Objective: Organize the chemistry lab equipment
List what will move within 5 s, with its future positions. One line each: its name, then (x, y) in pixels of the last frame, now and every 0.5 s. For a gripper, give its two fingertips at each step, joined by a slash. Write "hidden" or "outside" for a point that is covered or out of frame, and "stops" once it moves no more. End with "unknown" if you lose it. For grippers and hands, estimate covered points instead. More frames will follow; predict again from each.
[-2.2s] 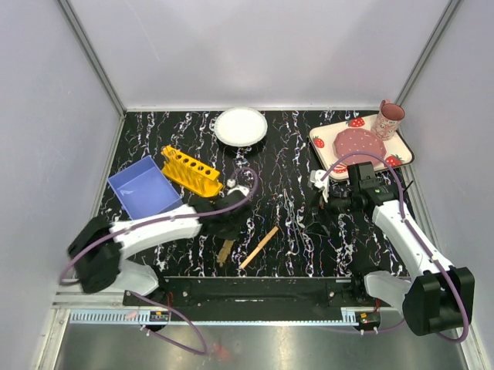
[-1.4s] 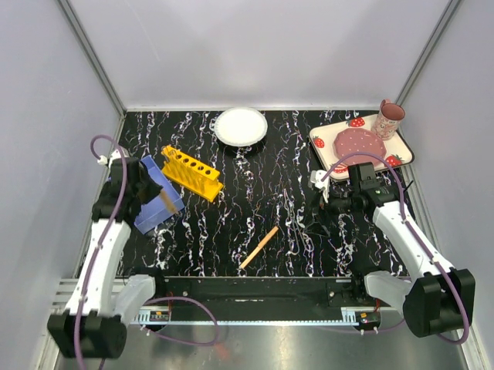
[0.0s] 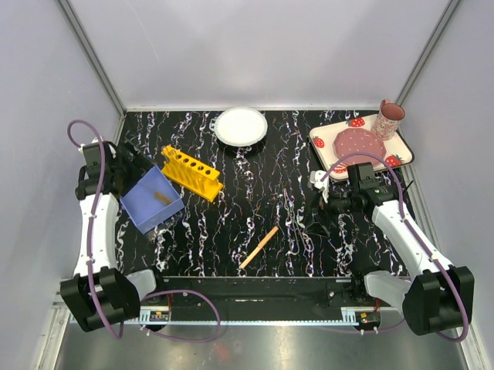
wooden test tube clamp: (259, 247) (259, 247) (259, 247) (259, 247) (251, 241) (243, 236) (230, 229) (198, 216) (166, 204) (145, 200) (146, 197)
robot's left gripper: (136, 181)/(154, 162) (169, 179)/(186, 171) (232, 218)/(252, 226) (261, 231)/(279, 244) (262, 240)/(269, 246) (261, 241)/(262, 241) (224, 214)/(224, 214) (174, 194)/(175, 194) (158, 192)/(159, 191) (134, 192)/(135, 190) (126, 192)/(140, 170)

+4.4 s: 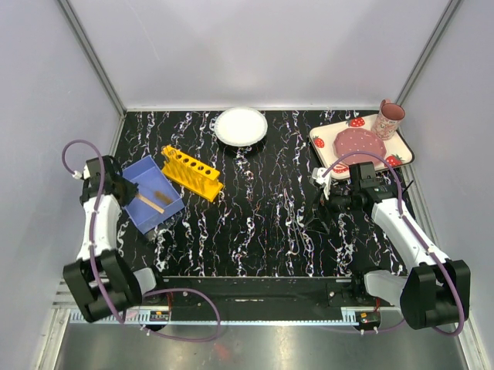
black wire ring tripod: (395, 198) (395, 198) (395, 198) (394, 198) (392, 199) (390, 199) (390, 199) (383, 193) (337, 203) (317, 212) (298, 219)
robot's left gripper: (135, 193)/(135, 192) (126, 195)/(138, 174) (156, 186)/(173, 173) (169, 193)/(191, 189) (164, 192)/(187, 188) (164, 193)/(187, 190) (163, 194)/(187, 190) (183, 191)/(203, 196) (245, 209)/(258, 227) (294, 205)/(308, 222) (309, 214)/(309, 214)
robot's right gripper: (304, 227)/(310, 206) (305, 227)/(311, 206) (307, 222)/(317, 203) (345, 197)/(368, 185) (373, 191)/(388, 188) (378, 188)/(382, 187) (379, 191)/(380, 191) (374, 190)/(374, 190) (338, 194)/(338, 194) (315, 197)/(315, 197) (314, 199)/(314, 199)

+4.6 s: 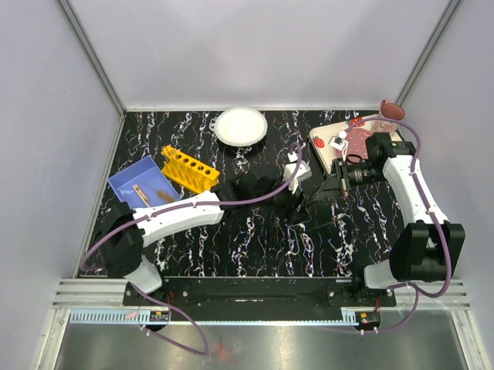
black wire ring tripod: (314, 214) (292, 221) (269, 229) (216, 202) (182, 193) (163, 193) (149, 192) (145, 191) stops
robot's left gripper: (301, 205)/(310, 217) (309, 214)/(309, 214) (274, 227)/(274, 227) (213, 197)/(213, 197) (179, 190)/(179, 190) (161, 186)/(161, 186) (146, 181)/(146, 181) (141, 181)/(141, 181) (140, 182)/(143, 179) (132, 182)/(151, 167) (154, 186)/(174, 176)
robot's right gripper: (314, 197)/(314, 197) (313, 199)/(314, 198) (311, 199)/(314, 193) (314, 197)/(319, 194) (314, 198)/(321, 195) (315, 198)/(322, 194) (315, 198)/(322, 194) (315, 198)/(322, 194) (315, 198)/(322, 194) (315, 198)/(322, 194) (317, 199)/(326, 192)

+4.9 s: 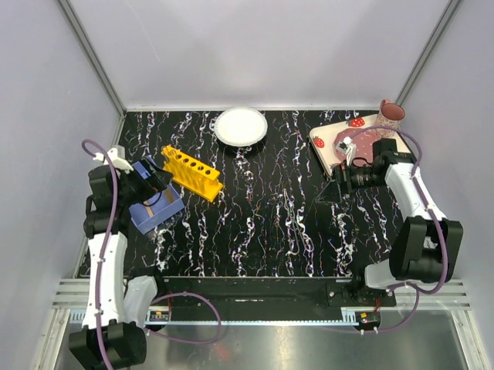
metal crucible tongs: (296, 224) (296, 224) (296, 224) (296, 224) (296, 224) (297, 223) (298, 221) (294, 220) (290, 221) (262, 217) (192, 198)
robot's left gripper: (151, 185)/(171, 174) (189, 206)/(205, 204) (216, 227)/(231, 227) (222, 239)/(236, 238) (223, 237)/(236, 236) (227, 230)/(240, 230) (239, 224)/(254, 223) (272, 217)/(288, 216) (289, 212)/(292, 212) (272, 221)/(272, 221) (194, 189)/(194, 189)
robot's right gripper: (316, 200)/(325, 193) (313, 199)/(321, 185) (287, 218)/(300, 203) (281, 195)/(291, 186) (282, 192)/(286, 190) (282, 194)/(284, 192) (280, 190)/(280, 190) (279, 183)/(279, 183) (280, 179)/(280, 179) (283, 181)/(292, 171) (311, 175)/(321, 165)

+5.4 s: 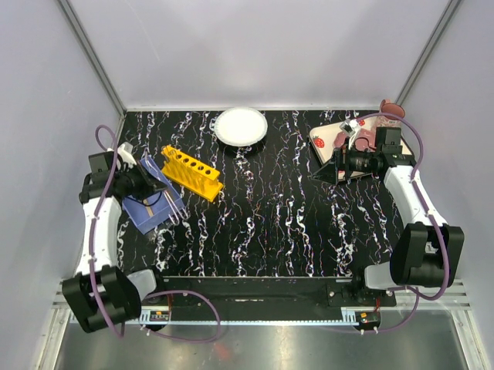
robot's left gripper: (166, 186)/(166, 186) (158, 179)/(158, 179) (159, 182)/(160, 181) (151, 180)/(155, 176) (155, 180)/(161, 175) (158, 187)/(165, 183) (160, 189)/(164, 186) (156, 188)/(160, 186) (149, 185)/(153, 183) (148, 184)/(153, 181) (151, 181)/(156, 178)

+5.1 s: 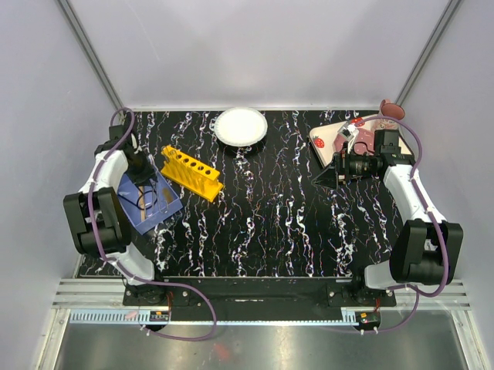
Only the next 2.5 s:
robot's left gripper: (151, 183)/(156, 181) (153, 184)/(155, 183) (153, 184)/(154, 184) (151, 186)/(155, 184) (136, 172)/(154, 162) (148, 159)/(165, 149)
robot's right gripper: (312, 182)/(321, 172) (313, 182)/(321, 173) (313, 182)/(322, 172) (313, 183)/(322, 173) (315, 182)/(326, 171) (357, 143)/(388, 137)

